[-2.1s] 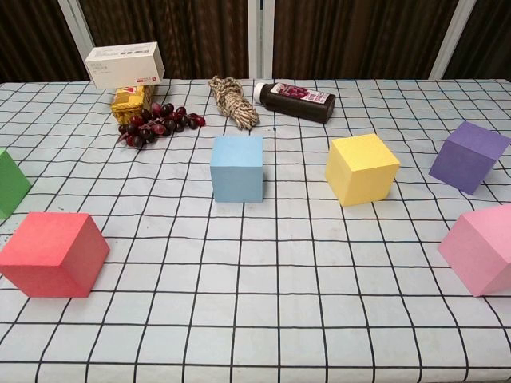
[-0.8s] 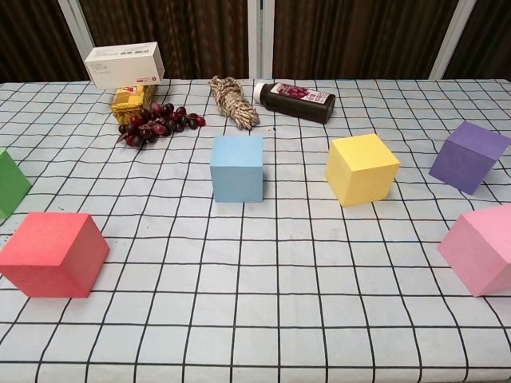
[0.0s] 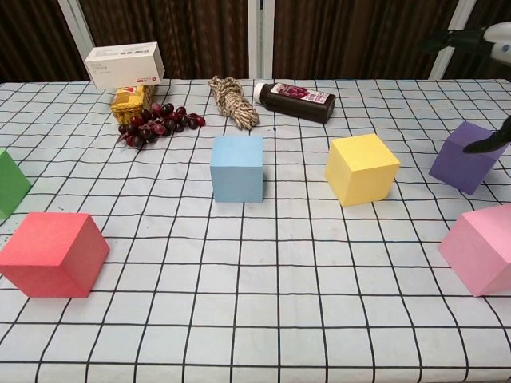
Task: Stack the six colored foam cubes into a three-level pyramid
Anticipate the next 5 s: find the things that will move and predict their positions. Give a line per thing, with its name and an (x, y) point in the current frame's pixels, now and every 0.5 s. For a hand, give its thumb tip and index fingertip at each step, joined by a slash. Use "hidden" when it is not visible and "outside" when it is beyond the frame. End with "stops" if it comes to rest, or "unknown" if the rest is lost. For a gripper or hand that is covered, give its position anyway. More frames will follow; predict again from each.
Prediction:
yellow foam cube: (361, 168) (361, 168) (360, 167) (344, 152) (313, 162) (299, 163) (295, 164) (291, 167) stops
right robot hand: (465, 150)/(420, 46) (405, 175)/(356, 92) (383, 184)/(335, 104) (362, 167)/(324, 79) (327, 177)/(299, 91) (311, 177)/(284, 93) (307, 179)/(279, 94) (302, 181)/(273, 98) (300, 181)/(270, 98) stops

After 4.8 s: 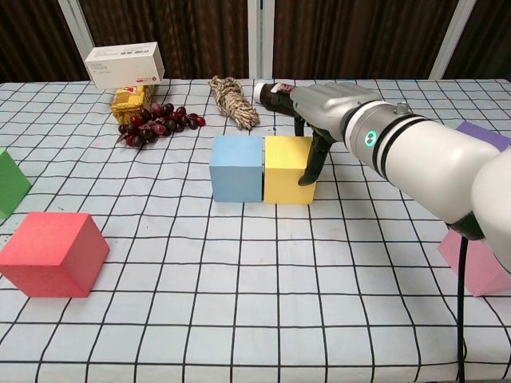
green foam cube: (2, 184) (2, 184) (2, 184) (2, 184) (2, 184) (2, 183) (20, 170) (81, 154) (135, 158) (163, 157) (176, 159)
right robot hand: (300, 183)/(269, 100) (296, 183)/(267, 101) (310, 145)/(289, 52) (377, 94)/(373, 12) (441, 72)/(449, 0) (471, 73)/(484, 0) (477, 77)/(491, 0) outside outside outside outside
left robot hand: outside outside outside (0, 172)/(7, 84) outside outside (13, 184)/(29, 106) (70, 168)/(99, 93) (127, 171)/(155, 99) (159, 170)/(184, 99) (174, 172)/(198, 101)

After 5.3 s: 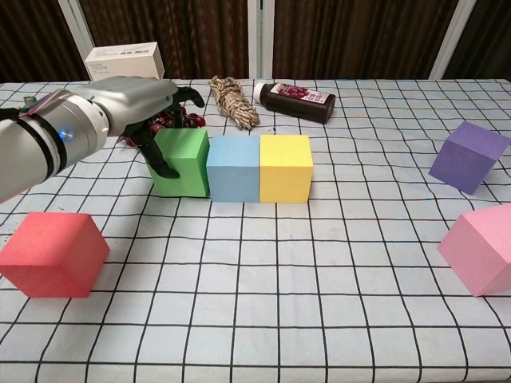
left robot hand: (177, 176)/(202, 105) (180, 178)/(204, 108) (180, 179)/(204, 109) (182, 182)/(205, 113) (185, 182)/(207, 113) (187, 182)/(209, 114) (189, 183)/(211, 114) (189, 184)/(212, 116) (171, 183)/(200, 118) (134, 172)/(165, 108) (137, 170)/(165, 100)

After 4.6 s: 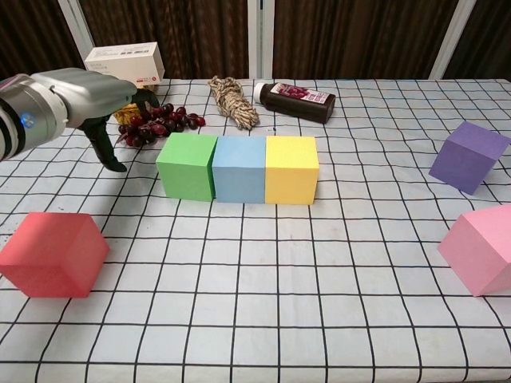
right robot hand: outside outside outside outside outside outside outside outside (509, 251)/(500, 139) (509, 264)/(474, 154) (509, 265)/(461, 157)
left robot hand: (125, 169)/(157, 105) (140, 170)/(168, 99) (150, 171)/(177, 98) (162, 172)/(186, 98) (161, 173)/(184, 99) (111, 137)/(131, 56) outside outside outside outside outside

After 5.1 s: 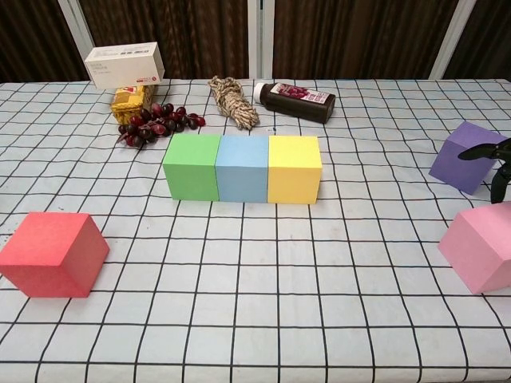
pink foam cube: (488, 246) (480, 196) (445, 49) (372, 73) (368, 76) (373, 76) (364, 82) (327, 103) (296, 113) (282, 120) (273, 124)
red foam cube: (54, 255) (54, 255) (54, 255) (54, 255) (54, 255) (49, 248) (40, 235) (14, 209) (3, 199) stops
right robot hand: (509, 265)/(459, 156) (509, 211)/(460, 94) (480, 55)/(427, 0) (395, 76)/(352, 0) (390, 79)/(350, 0) (393, 79)/(357, 0) (383, 84)/(346, 0) (342, 105)/(308, 8) (304, 113)/(276, 23) (287, 120)/(265, 34) (276, 124)/(258, 40)
left robot hand: outside outside outside (0, 287)/(39, 180) (0, 287)/(63, 184) (3, 274)/(62, 175) (1, 260)/(46, 162) (0, 230)/(8, 131) outside outside outside

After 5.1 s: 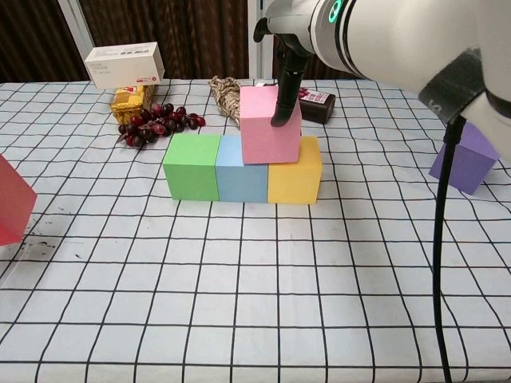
pink foam cube: (271, 124) (261, 129) stops
red foam cube: (1, 199) (0, 203) (0, 203) (0, 205) (0, 207) (0, 207) (0, 198) (13, 143) (108, 125) (166, 117) (188, 126)
right robot hand: (274, 124)/(256, 40) (264, 129)/(249, 45) (264, 125)/(251, 41) (263, 127)/(251, 42) (262, 130)/(251, 45) (263, 132)/(252, 50) (262, 132)/(250, 49) (294, 70)/(283, 0) (429, 4)/(423, 0) (468, 10)/(471, 0) (477, 10)/(483, 0)
left robot hand: outside outside outside outside outside outside outside outside (67, 137)/(113, 59) (134, 127)/(168, 55) (157, 134)/(188, 66)

